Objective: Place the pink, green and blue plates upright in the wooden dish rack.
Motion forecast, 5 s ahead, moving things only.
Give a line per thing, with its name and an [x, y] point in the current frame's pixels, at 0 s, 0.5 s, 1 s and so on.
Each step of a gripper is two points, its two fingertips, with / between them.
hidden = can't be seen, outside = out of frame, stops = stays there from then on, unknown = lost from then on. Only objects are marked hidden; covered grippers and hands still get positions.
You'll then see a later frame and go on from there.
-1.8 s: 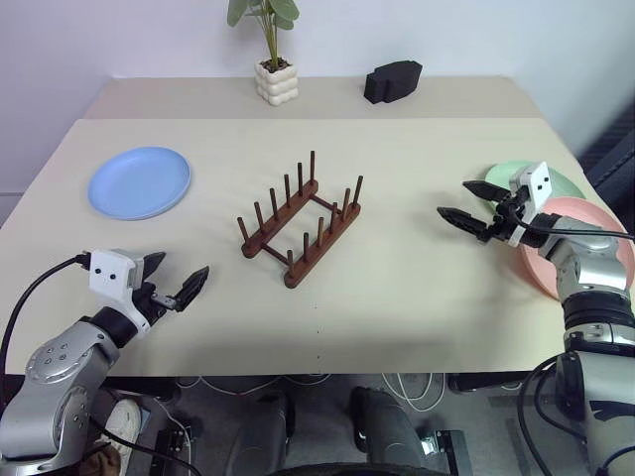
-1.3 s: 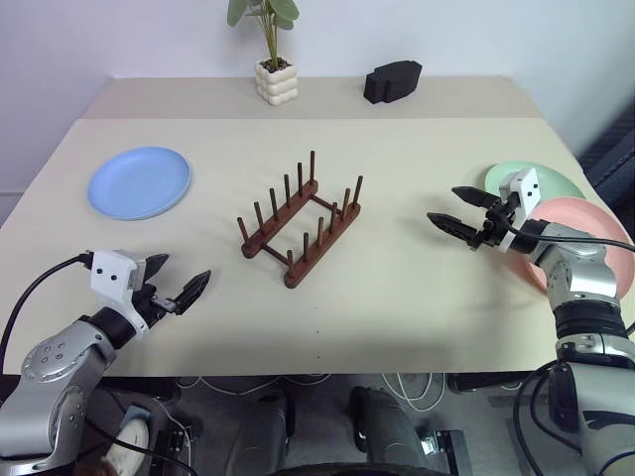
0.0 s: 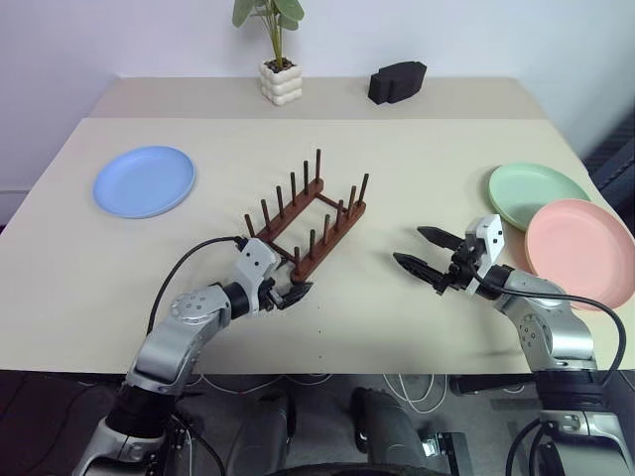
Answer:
wooden dish rack: [308, 221] [340, 230] [375, 248] [387, 250] [387, 250] [388, 250] [387, 243] [381, 229] [383, 221] [380, 220] [377, 220]
left gripper: [286, 262]/[313, 283] [306, 268]/[321, 285] [321, 273]/[329, 291] [328, 269]/[335, 289] [320, 267]/[326, 298] [319, 288]/[322, 305] [329, 287]/[331, 290] [333, 266]/[335, 269] [329, 253]/[331, 256] [293, 269]/[302, 284] [256, 284]/[272, 313]
right gripper: [417, 228]/[393, 254] [438, 232]/[413, 258] [468, 248]/[443, 277] [478, 255]/[450, 283] [479, 260]/[454, 285] [451, 284]/[441, 295] [423, 285]/[421, 289] [414, 264]/[412, 267] [415, 257]/[413, 260] [461, 251]/[445, 263] [507, 245]/[478, 266]

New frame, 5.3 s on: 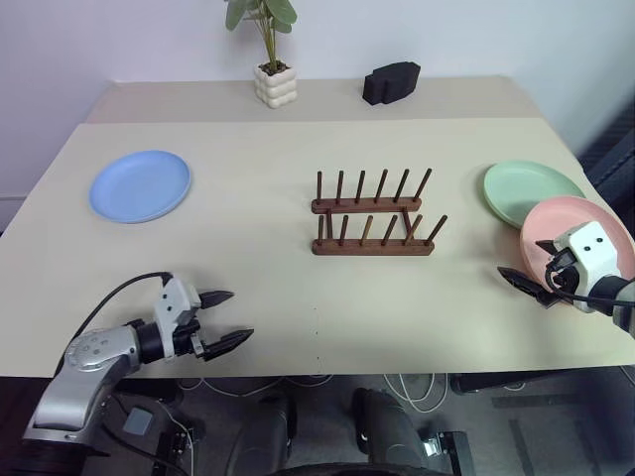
pink plate: [577, 251] [581, 250] [575, 208] [565, 82] [510, 107] [455, 132] [460, 135] [455, 148] [451, 175] [449, 184] [438, 182]
left gripper: [234, 294]/[254, 330] [260, 261]/[278, 303] [288, 258]/[304, 301] [288, 243]/[307, 284] [293, 236]/[315, 276] [298, 228]/[322, 268] [296, 227]/[321, 266] [295, 225]/[320, 265] [294, 225]/[318, 264] [291, 227]/[316, 266] [301, 233]/[323, 275]
right gripper: [535, 242]/[497, 268] [536, 248]/[504, 267] [536, 229]/[526, 235] [538, 126]/[523, 134] [503, 133]/[491, 137] [468, 139]/[459, 140] [476, 139]/[468, 139] [474, 147]/[466, 147] [493, 151]/[480, 150] [539, 144]/[517, 143] [528, 211]/[494, 230]

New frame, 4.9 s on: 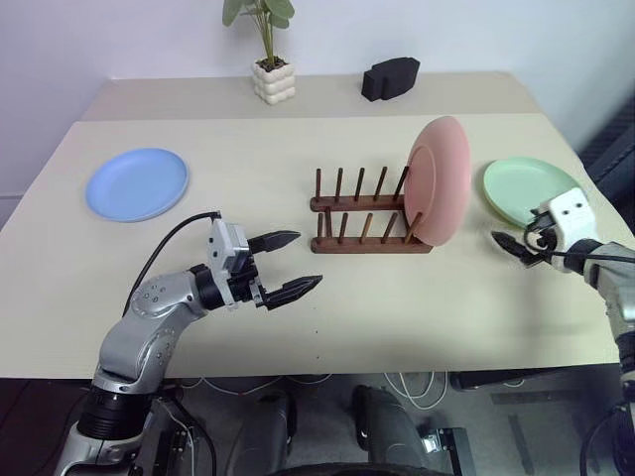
green plate: [536, 194] [541, 197] [589, 135] [526, 25] [428, 63] [394, 128] [392, 152] [392, 166] [388, 181] stops
left gripper: [301, 234]/[322, 277] [302, 229]/[325, 270] [301, 227]/[325, 267] [305, 226]/[330, 266] [304, 227]/[329, 267] [304, 227]/[328, 267] [304, 227]/[328, 267] [304, 227]/[328, 267] [296, 224]/[322, 262] [231, 207]/[262, 232] [90, 192]/[125, 188]
right gripper: [531, 211]/[491, 232] [516, 212]/[506, 220] [553, 165]/[544, 171] [501, 48]/[481, 56] [435, 77]/[419, 80] [403, 133]/[394, 133] [400, 150]/[392, 150] [407, 152]/[395, 153] [417, 138]/[394, 145] [413, 99]/[384, 126] [360, 130]/[333, 183]

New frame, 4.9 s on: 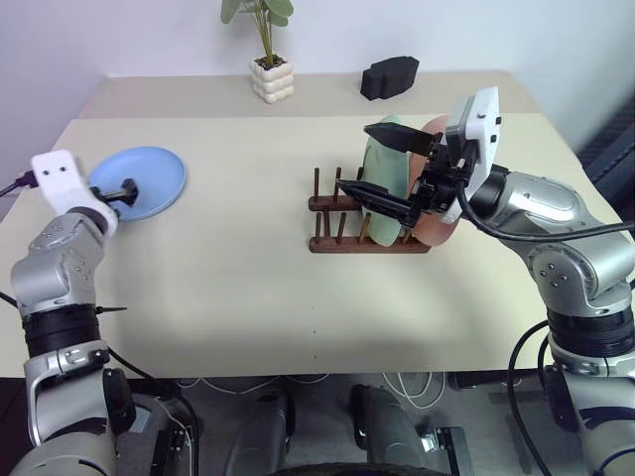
blue plate: [135, 183] [141, 181] [164, 175] [229, 125] [295, 75] [307, 76] [304, 78] [293, 54] [324, 10] [328, 70] [335, 120]
left gripper: [91, 188]/[131, 182] [91, 201]/[108, 204] [116, 188]/[122, 193] [172, 119]/[174, 125] [228, 51]/[226, 57] [240, 44]/[238, 50] [214, 37]/[239, 35] [81, 7]/[123, 6] [104, 120]/[155, 120] [198, 174]/[240, 190] [227, 192]/[265, 216]
right gripper: [363, 128]/[335, 180] [353, 138]/[328, 194] [350, 144]/[326, 198] [326, 137]/[311, 194] [303, 129]/[296, 189] [303, 146]/[302, 172] [300, 152]/[303, 164] [292, 134]/[296, 145] [328, 39]/[312, 50] [339, 87]/[328, 90] [342, 125]/[334, 125]

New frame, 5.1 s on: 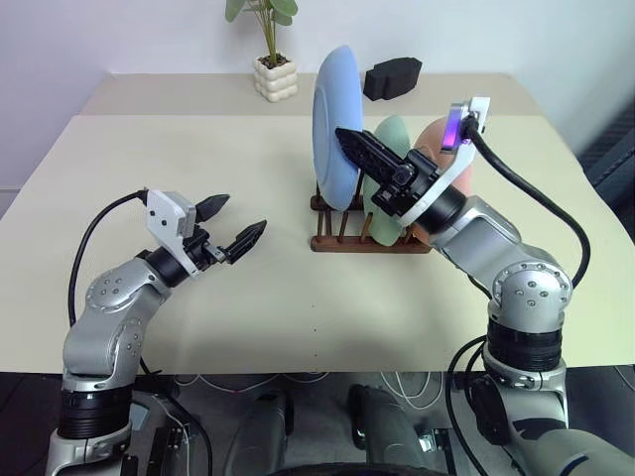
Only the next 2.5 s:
blue plate: [337, 128] [339, 141] [341, 150] [335, 180] stops
right gripper: [343, 130]/[335, 130] [344, 138]/[336, 138] [345, 143]/[337, 143] [352, 144]/[325, 140] [356, 88]/[321, 103] [588, 65]/[533, 86]

